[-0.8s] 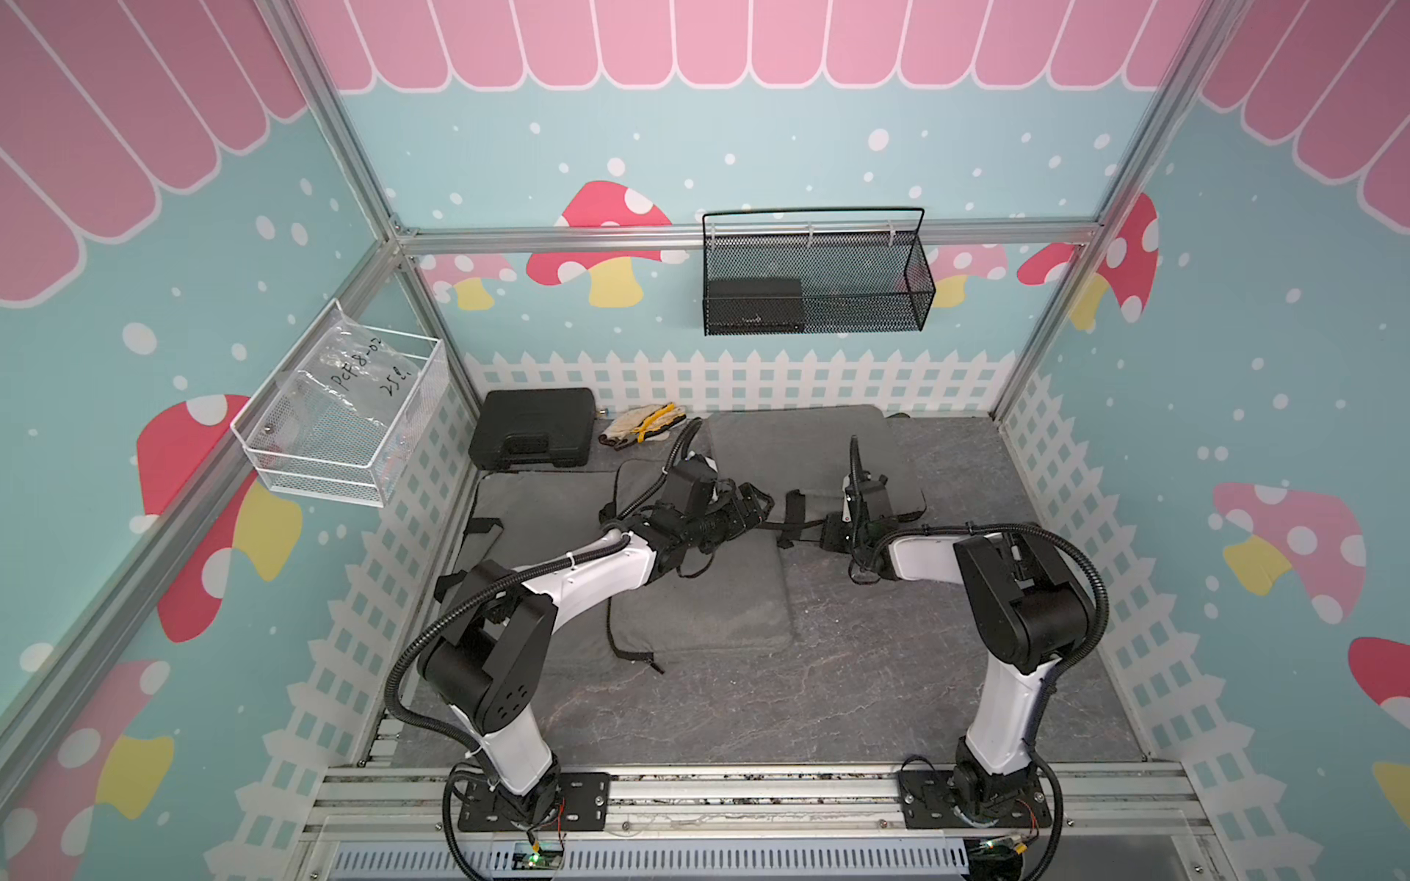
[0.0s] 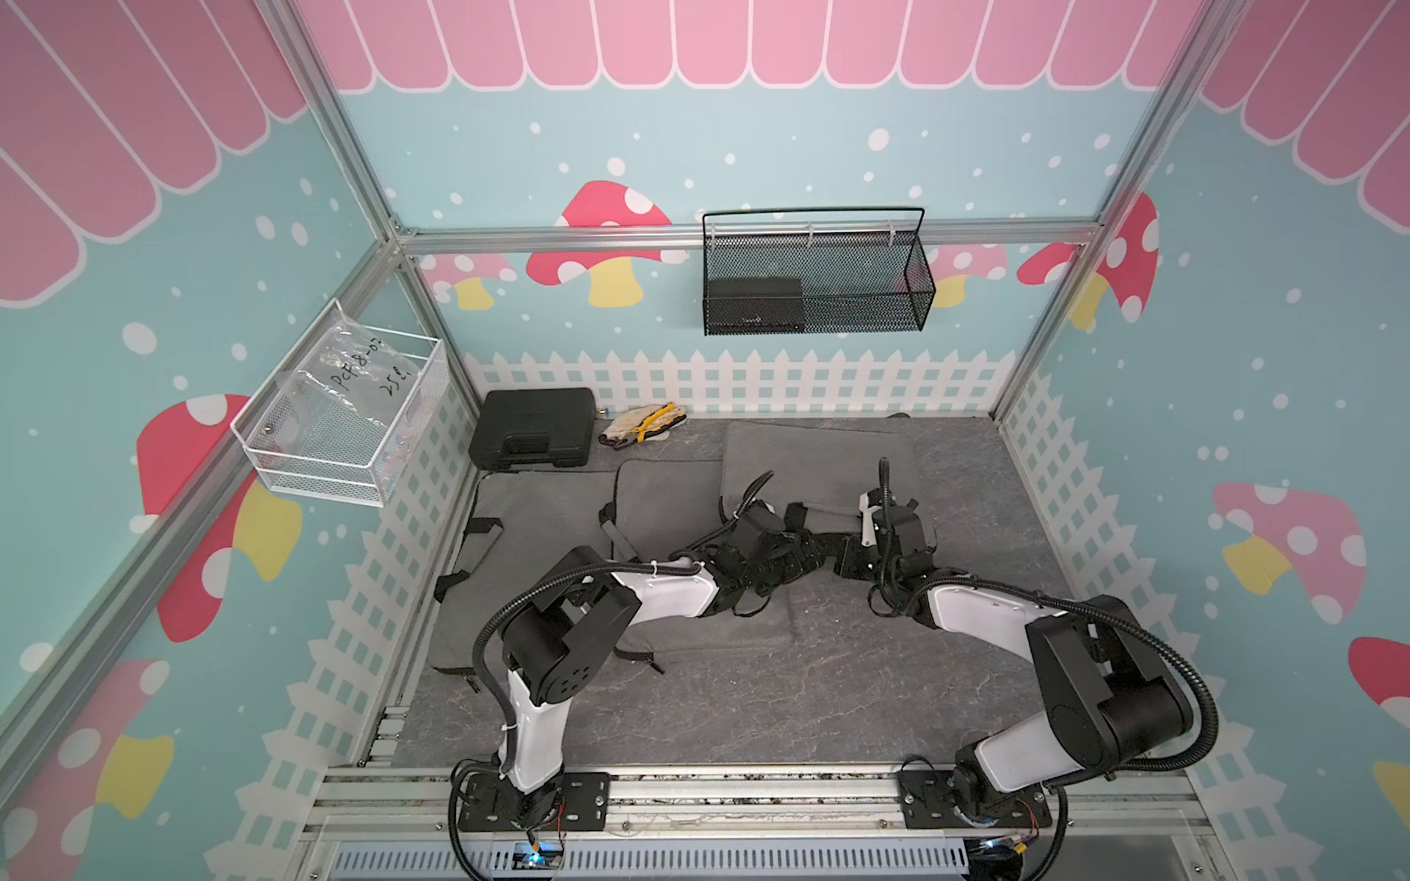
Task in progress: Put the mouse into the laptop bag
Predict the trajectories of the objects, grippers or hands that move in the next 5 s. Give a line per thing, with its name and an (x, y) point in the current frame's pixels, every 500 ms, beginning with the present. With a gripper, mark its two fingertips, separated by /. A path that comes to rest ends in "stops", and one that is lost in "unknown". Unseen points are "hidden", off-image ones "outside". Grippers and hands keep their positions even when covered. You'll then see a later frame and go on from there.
grey laptop bag with black handles: (817, 478) (860, 500) (874, 500) (881, 496) (869, 497) stops
robot's left gripper: (791, 569)/(828, 549) (826, 537)/(837, 531) (826, 517)/(828, 515) (815, 500)/(825, 495) (762, 520)/(801, 503) (821, 597)/(858, 582) (824, 587)/(856, 569) (859, 554)/(859, 553) (837, 551)/(853, 542) (859, 589)/(866, 585) (855, 587)/(856, 586)
robot's right gripper: (839, 546)/(839, 546) (851, 566)/(851, 566) (876, 583)/(876, 583) (885, 590)/(885, 590) (850, 601)/(850, 602) (846, 606)/(846, 606) (846, 605)/(846, 605) (861, 602)/(861, 602) (870, 607)/(870, 607) (860, 599)/(860, 599) (871, 602)/(871, 602)

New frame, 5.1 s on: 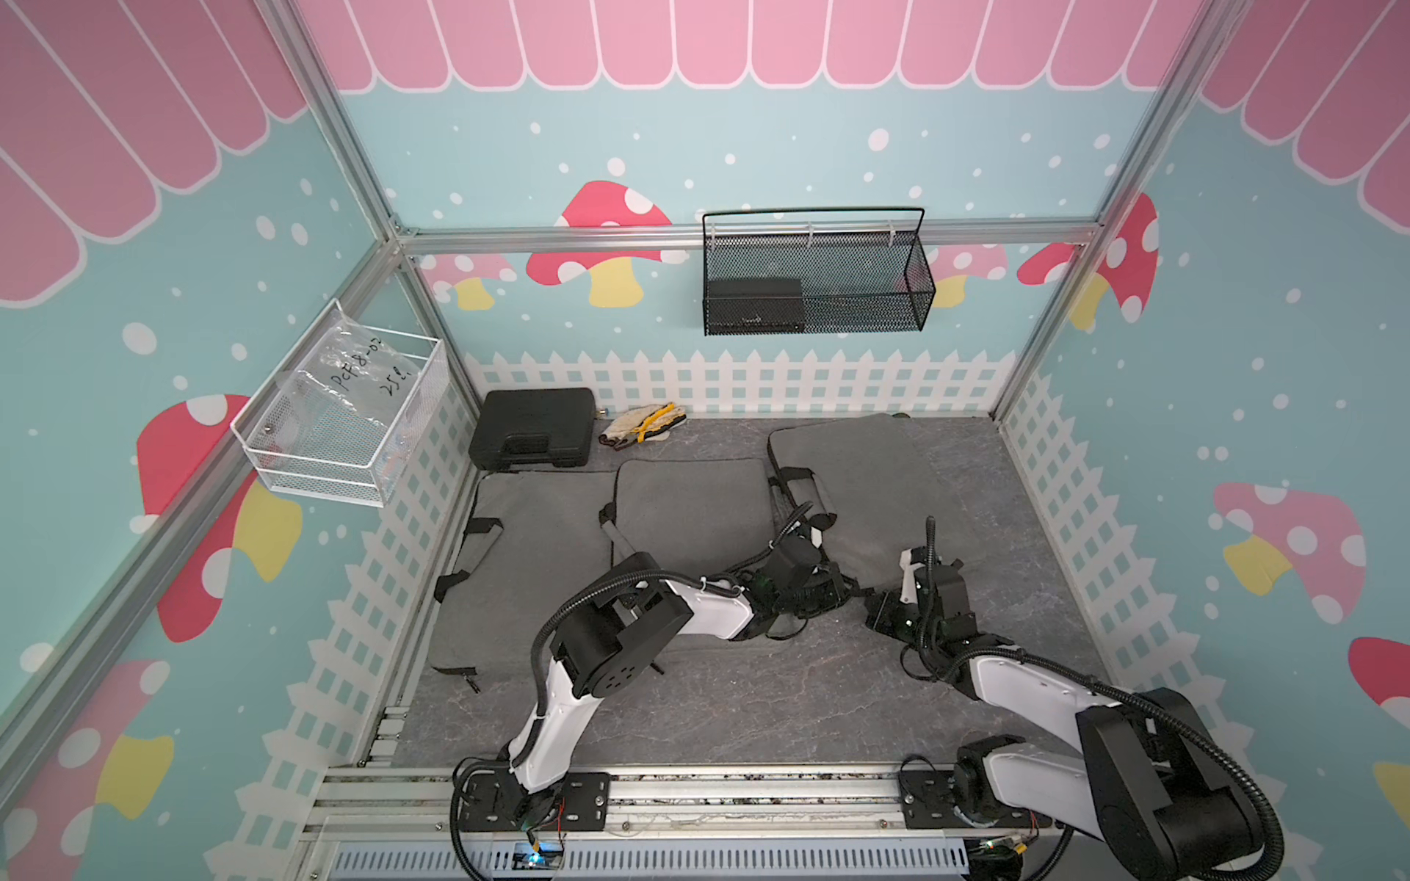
robot's left gripper: (855, 587)/(856, 586) (795, 559)/(828, 545) (571, 499)/(613, 470) (493, 577)/(545, 549) (523, 544)/(576, 530) (524, 530)/(577, 516) stops
robot's right gripper: (870, 602)/(870, 602) (878, 568)/(920, 591) (931, 515)/(984, 534) (923, 524)/(980, 534) (926, 535)/(984, 541) (916, 528)/(973, 529) (917, 530)/(974, 531) (921, 520)/(979, 523) (919, 526)/(976, 528) (916, 542)/(974, 542) (916, 526)/(973, 527)

